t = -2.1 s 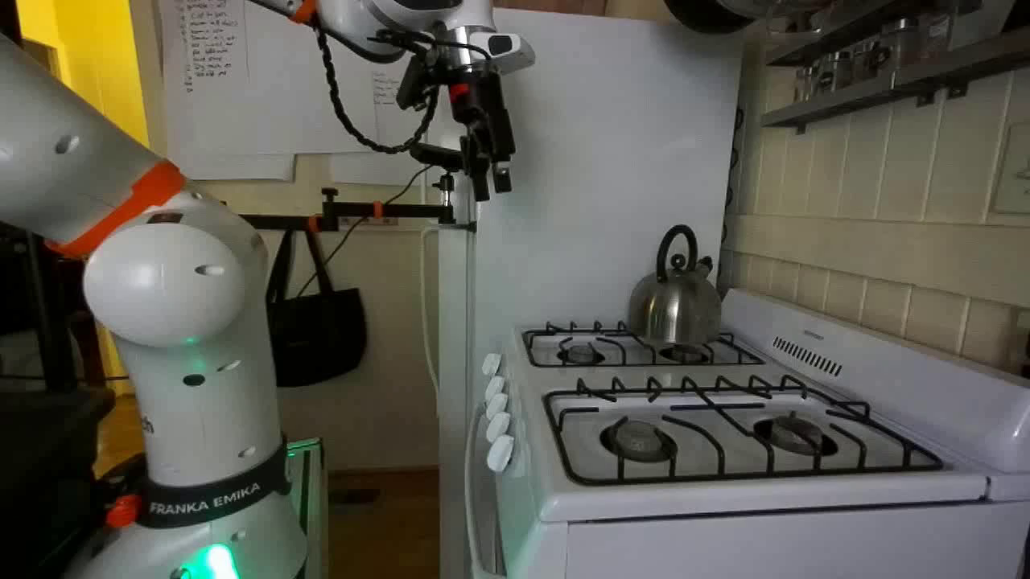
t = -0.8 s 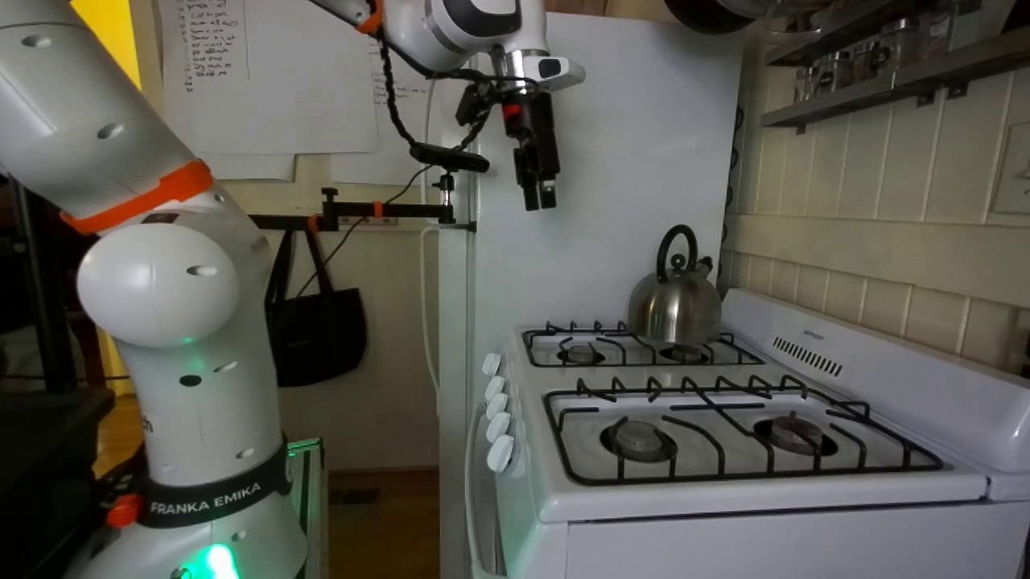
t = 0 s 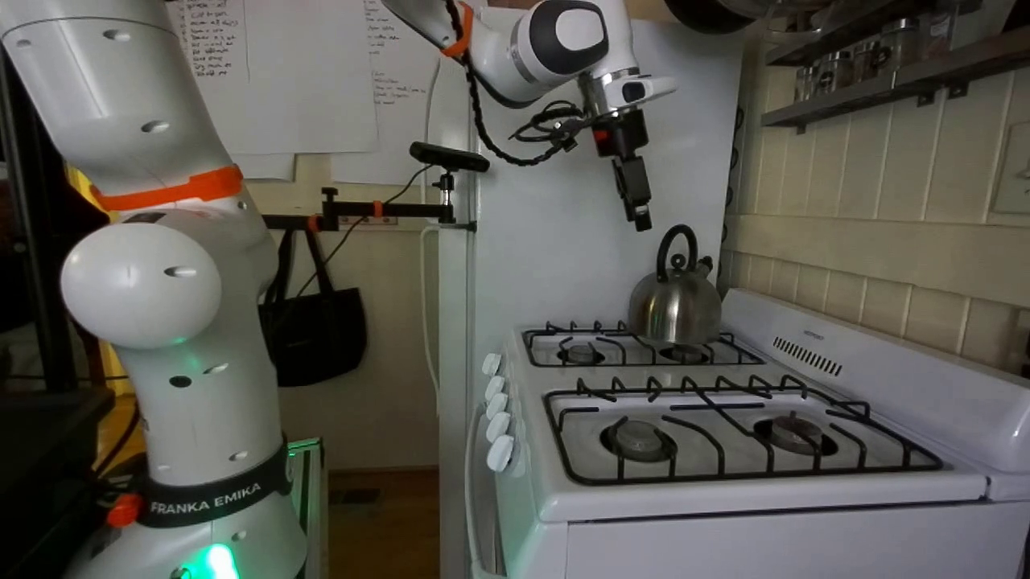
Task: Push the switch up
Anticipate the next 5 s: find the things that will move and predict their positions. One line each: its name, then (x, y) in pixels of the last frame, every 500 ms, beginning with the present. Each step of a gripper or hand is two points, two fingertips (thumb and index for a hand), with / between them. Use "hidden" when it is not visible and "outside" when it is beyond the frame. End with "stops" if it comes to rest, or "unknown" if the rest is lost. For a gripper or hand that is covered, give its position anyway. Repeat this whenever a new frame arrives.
human hand: outside outside outside outside (70, 181)/(94, 193) (80, 179)/(108, 191) (90, 190)/(118, 198) (75, 215)/(96, 225) (89, 214)/(111, 224) stops
gripper: (651, 230)/(640, 222) (710, 223)/(699, 215) (707, 223)/(695, 215) (735, 229)/(722, 215) (795, 248)/(778, 229) (862, 246)/(838, 225) (900, 241)/(875, 217) (903, 239)/(877, 216) (933, 223)/(904, 199) (964, 218)/(929, 193) (1024, 202)/(985, 182)

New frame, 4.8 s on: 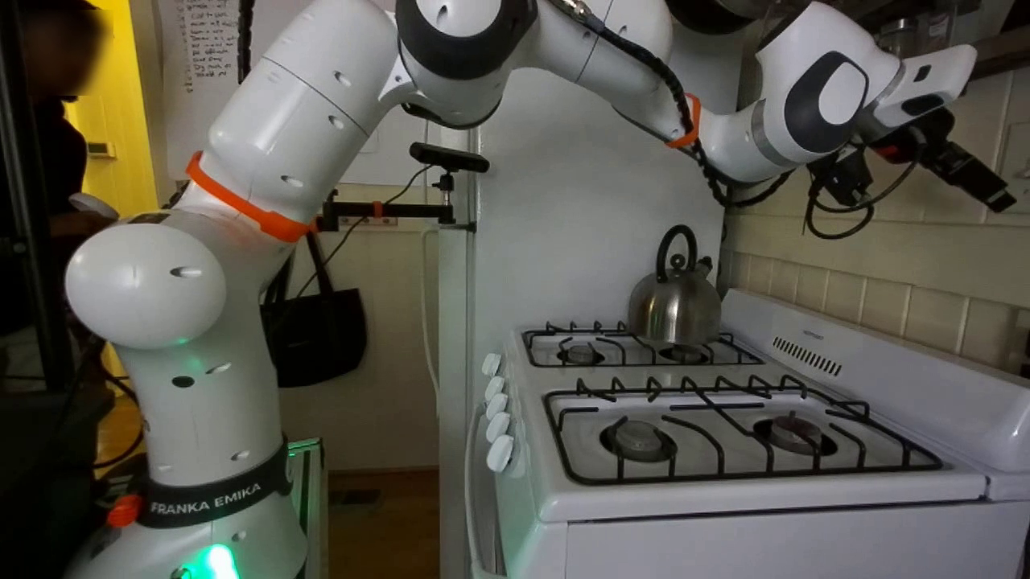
human hand: (90, 214)/(113, 224) (91, 215)/(113, 224) (92, 215)/(113, 224) (93, 213)/(117, 222) (98, 210)/(124, 217) (100, 205)/(128, 213) (95, 196)/(126, 203) (92, 187)/(122, 192) (79, 190)/(110, 197) (70, 191)/(100, 200) (64, 188)/(92, 198)
gripper: (1007, 204)/(967, 181) outside/(1008, 188) outside outside outside outside outside outside stops

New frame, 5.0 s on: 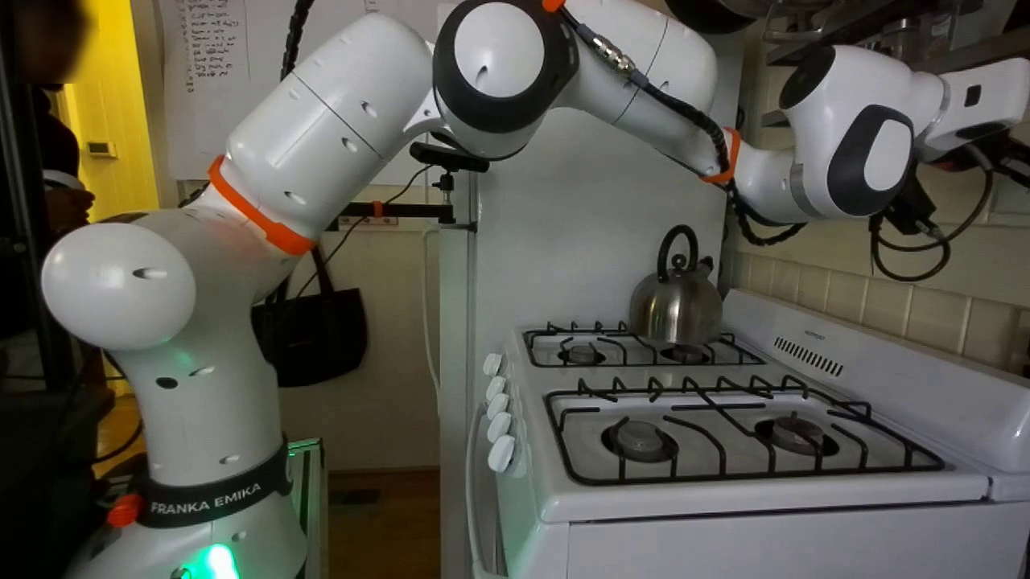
gripper: outside outside outside outside outside/(1028, 144) (1022, 154)/(1021, 154) (1026, 163)/(1025, 163) (1028, 168)/(1027, 168) (1024, 179)/(1023, 180) stops

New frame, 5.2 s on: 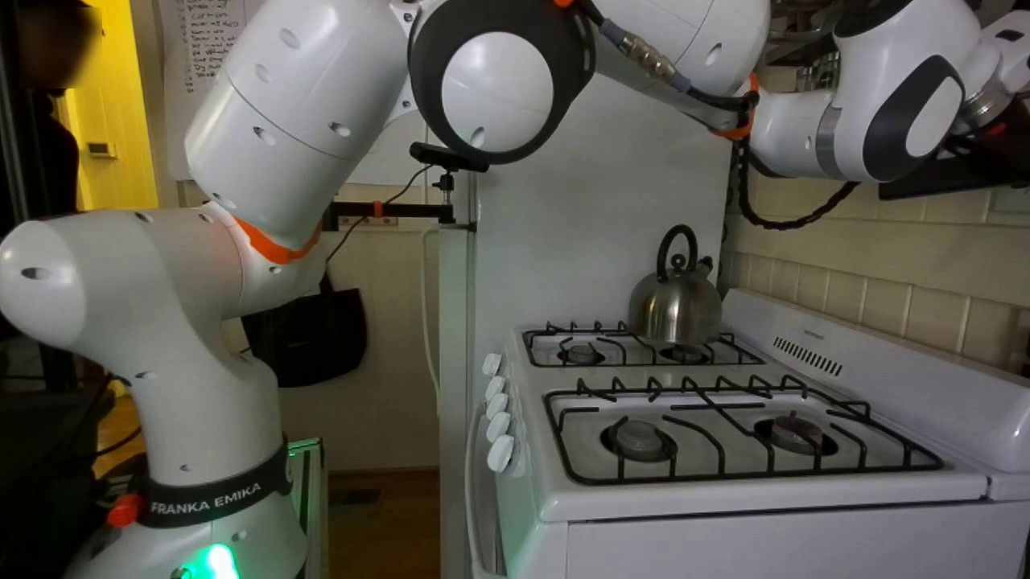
gripper: (1024, 183)/(1023, 183) (1024, 181)/(1023, 181) (1018, 177)/(1017, 177) (1021, 178)/(1018, 178) (1016, 189)/(959, 197) outside/(1000, 199) (1006, 192)/(1005, 192) (1016, 188)/(1015, 188) (1021, 188)/(1020, 189) outside outside

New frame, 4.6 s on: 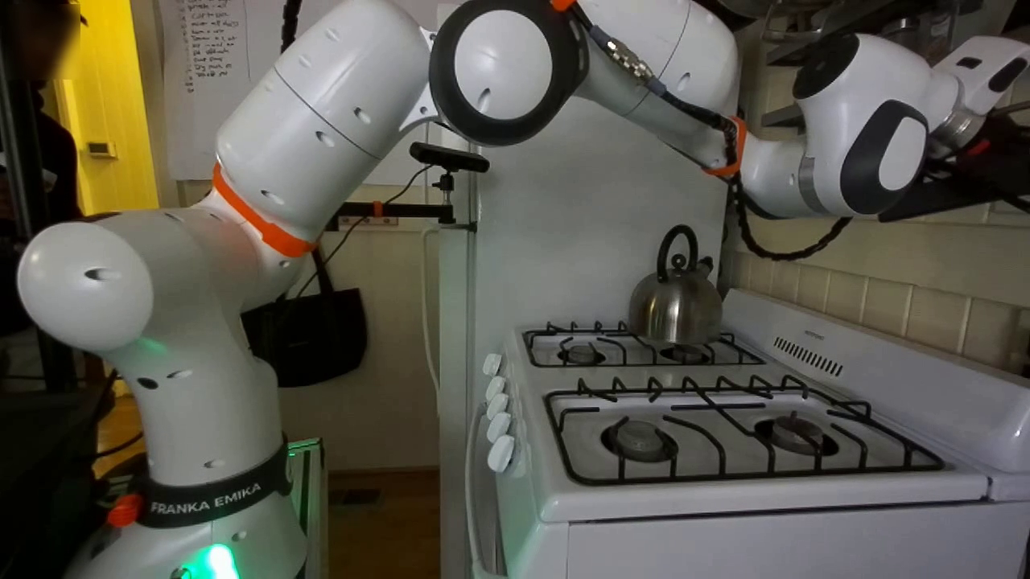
gripper: outside outside outside outside outside outside outside (1018, 158)/(1018, 158) (1000, 169)/(998, 170) (971, 189)/(970, 189) (947, 200)/(930, 203)

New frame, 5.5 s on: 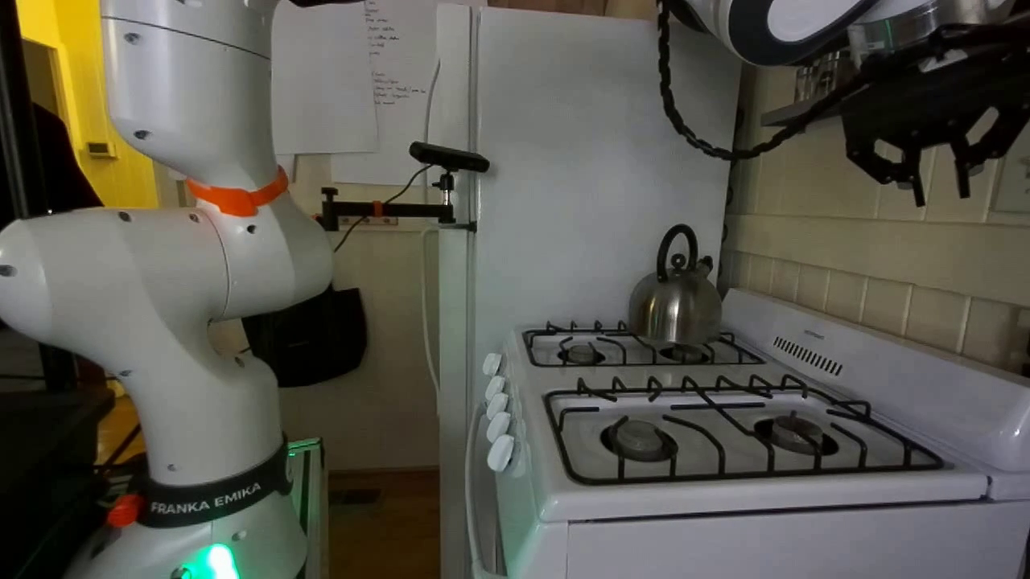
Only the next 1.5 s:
gripper: (962, 197)/(922, 205) (959, 220)/(864, 232) (851, 246)/(760, 236) (786, 255)/(713, 235)

